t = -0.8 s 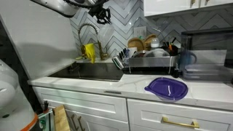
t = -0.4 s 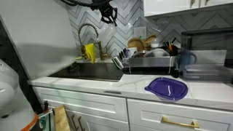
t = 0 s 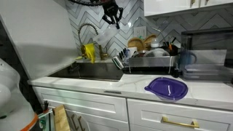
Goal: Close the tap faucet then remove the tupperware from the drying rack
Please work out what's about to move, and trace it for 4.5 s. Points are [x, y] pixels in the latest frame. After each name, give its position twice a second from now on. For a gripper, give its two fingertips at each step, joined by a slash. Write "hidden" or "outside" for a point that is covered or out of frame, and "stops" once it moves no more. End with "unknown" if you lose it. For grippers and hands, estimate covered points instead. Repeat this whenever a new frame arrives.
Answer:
clear plastic tupperware: [107, 35] [101, 42] [102, 45] [112, 61] [119, 73] [123, 78] [125, 79] stops
gripper: [119, 29]/[118, 30] [118, 40]/[117, 40] [118, 44]/[117, 44] [132, 63]/[131, 63] [137, 73]/[136, 72] [139, 78]/[138, 77] [140, 80]/[139, 80] [149, 68]/[139, 67] [148, 42]/[131, 43] [140, 22]/[125, 26]

